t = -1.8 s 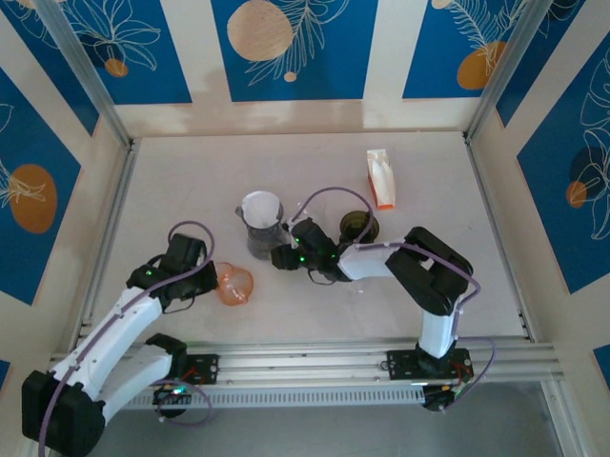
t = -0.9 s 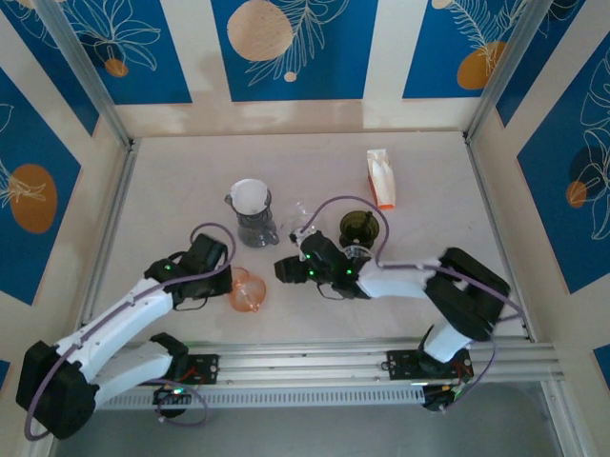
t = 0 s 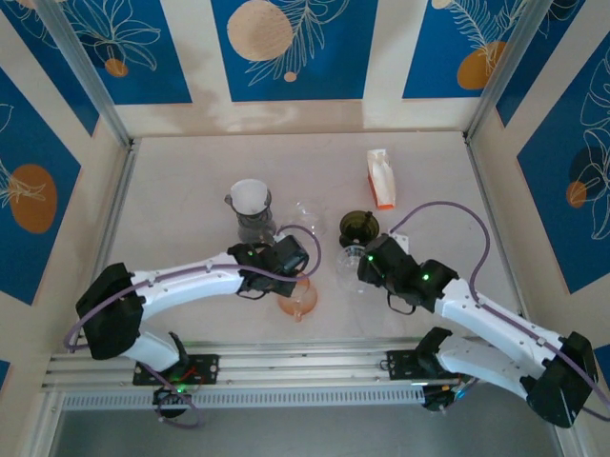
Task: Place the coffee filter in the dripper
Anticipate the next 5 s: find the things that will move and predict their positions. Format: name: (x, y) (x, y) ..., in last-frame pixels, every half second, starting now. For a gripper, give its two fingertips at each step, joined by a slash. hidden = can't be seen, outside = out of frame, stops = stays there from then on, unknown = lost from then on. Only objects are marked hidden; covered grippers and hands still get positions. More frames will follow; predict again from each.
clear dripper: (355, 268) (355, 268) (353, 268) (319, 269) (297, 276) stops
robot's left gripper: (282, 278)/(285, 280) (275, 270)/(294, 277) (246, 257)/(281, 267) (224, 267)/(258, 272) (220, 268)/(254, 273) (219, 268)/(254, 273) (219, 269)/(254, 274) (223, 270)/(257, 275) (227, 269)/(261, 275) stops
robot's right gripper: (366, 266)/(387, 269) (363, 263)/(377, 267) (368, 264)/(369, 264) (345, 254)/(345, 254) (313, 269)/(314, 269) (310, 267)/(311, 267) (304, 262)/(325, 258) (362, 199)/(375, 202) (374, 165)/(385, 167) (379, 163)/(387, 164) (381, 167)/(388, 167)

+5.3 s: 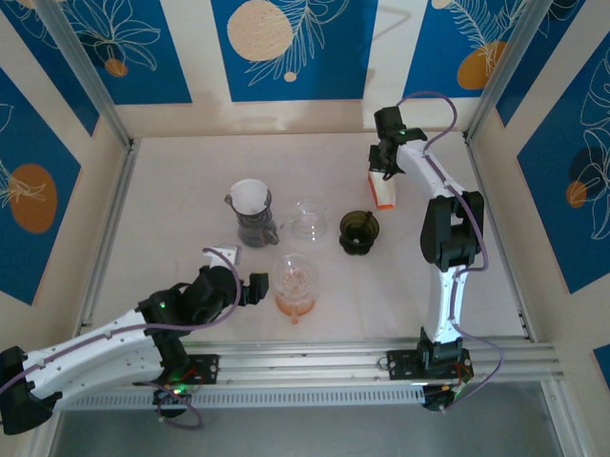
white paper coffee filter: (382, 179) (382, 179) (382, 179) (386, 180) (379, 193) (357, 218) (330, 245) (303, 272) (300, 271) stops
robot's left gripper: (229, 268)/(263, 274) (229, 268)/(263, 274) (229, 268)/(263, 274) (229, 268)/(262, 274) (228, 267)/(262, 274) (226, 268)/(260, 275) (225, 267)/(260, 275) (224, 265)/(257, 274) (225, 268)/(258, 277) (228, 264)/(261, 273) (258, 259)/(286, 268)
robot's right gripper: (383, 166)/(387, 166) (383, 169)/(388, 170) (386, 167)/(387, 167) (390, 161)/(391, 161) (389, 166)/(389, 166) (335, 232)/(335, 231) (313, 257)/(314, 257) (288, 258)/(289, 257) (281, 266)/(282, 266) (276, 263)/(291, 254) (305, 262)/(326, 254)

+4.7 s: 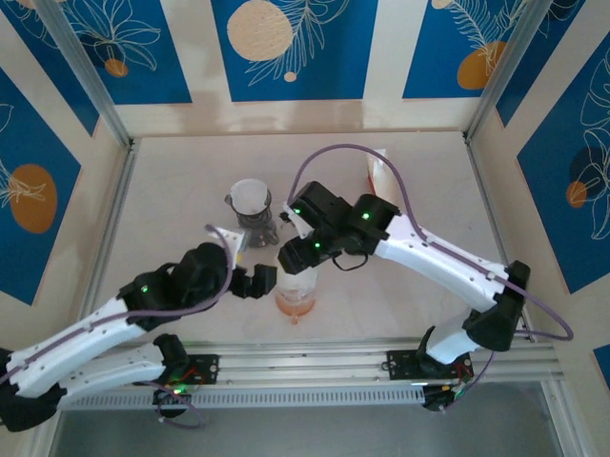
robot's left gripper: (241, 258)/(273, 268) (260, 262)/(285, 269) (260, 268)/(279, 272) (259, 266)/(278, 269) (259, 266)/(275, 269) (258, 268)/(275, 271) (258, 268)/(275, 271) (258, 269)/(275, 272) (259, 269)/(276, 272) (255, 268)/(278, 272) (260, 268)/(277, 270)
robot's right gripper: (286, 263)/(304, 253) (308, 266)/(327, 259) (313, 267)/(316, 266) (311, 267)/(312, 266) (310, 266)/(317, 262) (310, 274)/(331, 263) (296, 273)/(322, 259) (299, 279)/(325, 265) stops

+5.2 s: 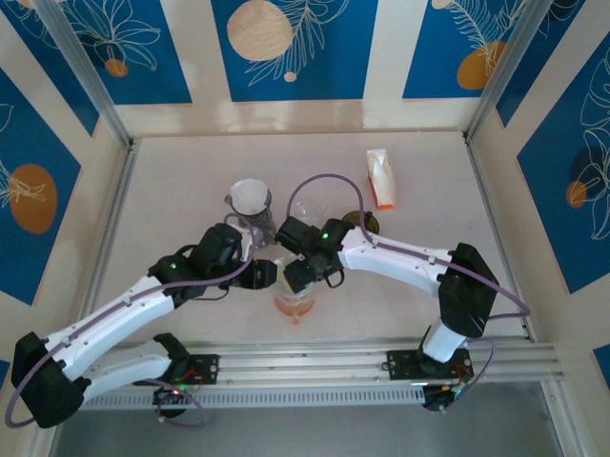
orange glass carafe: (294, 296) (294, 296) (294, 296) (294, 296) (294, 296) (294, 296) (286, 289) (279, 275) (272, 263) stops
clear dripper: (293, 277) (292, 277) (292, 277) (292, 277) (292, 277) (292, 277) (284, 269) (276, 253) (269, 240) stops
white paper coffee filter: (293, 275) (292, 274) (292, 273) (291, 272) (291, 272) (291, 272) (282, 265) (274, 249) (267, 236) stops
robot's left gripper: (260, 270)/(275, 272) (260, 270)/(275, 272) (255, 268)/(277, 270) (241, 262)/(257, 262) (251, 299)/(252, 299) (264, 297)/(265, 296) (268, 292)/(269, 292) (260, 278)/(261, 277) (255, 266)/(255, 266) (240, 272)/(240, 271) (213, 246)/(234, 234)
robot's right gripper: (298, 282)/(323, 267) (295, 271)/(321, 256) (317, 270)/(345, 259) (339, 297)/(356, 293) (325, 306)/(332, 307) (314, 310)/(320, 310) (304, 298)/(309, 299) (294, 282)/(300, 284) (288, 270)/(294, 272) (297, 271)/(308, 275) (307, 236)/(326, 239)

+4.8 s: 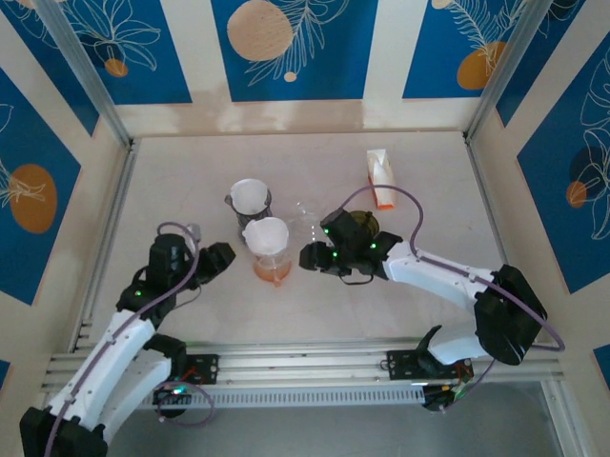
clear glass carafe: (306, 222) (306, 222) (306, 222) (304, 216) (305, 206) (317, 211) (327, 268) (326, 299) stops
robot's left gripper: (225, 259)/(234, 251) (209, 244)/(232, 232) (208, 245)/(231, 234) (208, 245)/(231, 234) (208, 246)/(232, 235) (208, 246)/(232, 235) (211, 252)/(235, 241) stops
robot's right gripper: (304, 261)/(321, 264) (314, 206)/(332, 209) (310, 200)/(326, 200) (316, 202)/(321, 202) (319, 200)/(320, 200) (333, 190)/(334, 190) (350, 268)/(350, 268) (342, 286)/(343, 286) (337, 290)/(345, 288) (362, 241)/(381, 246) (368, 230)/(381, 237)

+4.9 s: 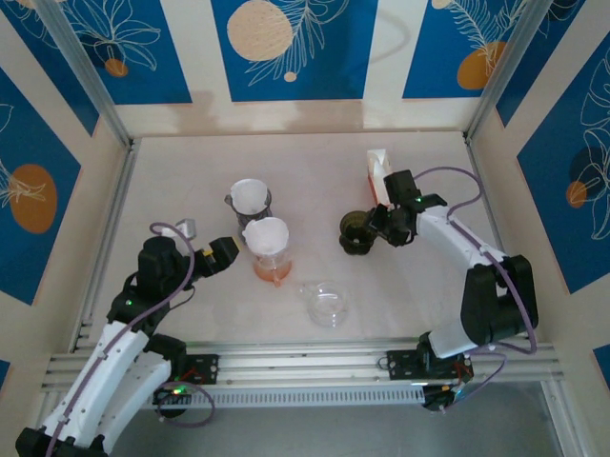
dark green dripper: (358, 232) (356, 230) (355, 228) (335, 278) (330, 289) stops
robot's right gripper: (368, 227)/(383, 236) (372, 233)/(372, 234) (372, 231)/(373, 232) (351, 276)/(352, 276) (349, 284)/(350, 284) (341, 282)/(360, 282) (357, 225)/(374, 228) (375, 174)/(386, 177) (374, 154)/(385, 155) (372, 159)/(384, 159) (371, 155)/(380, 155)

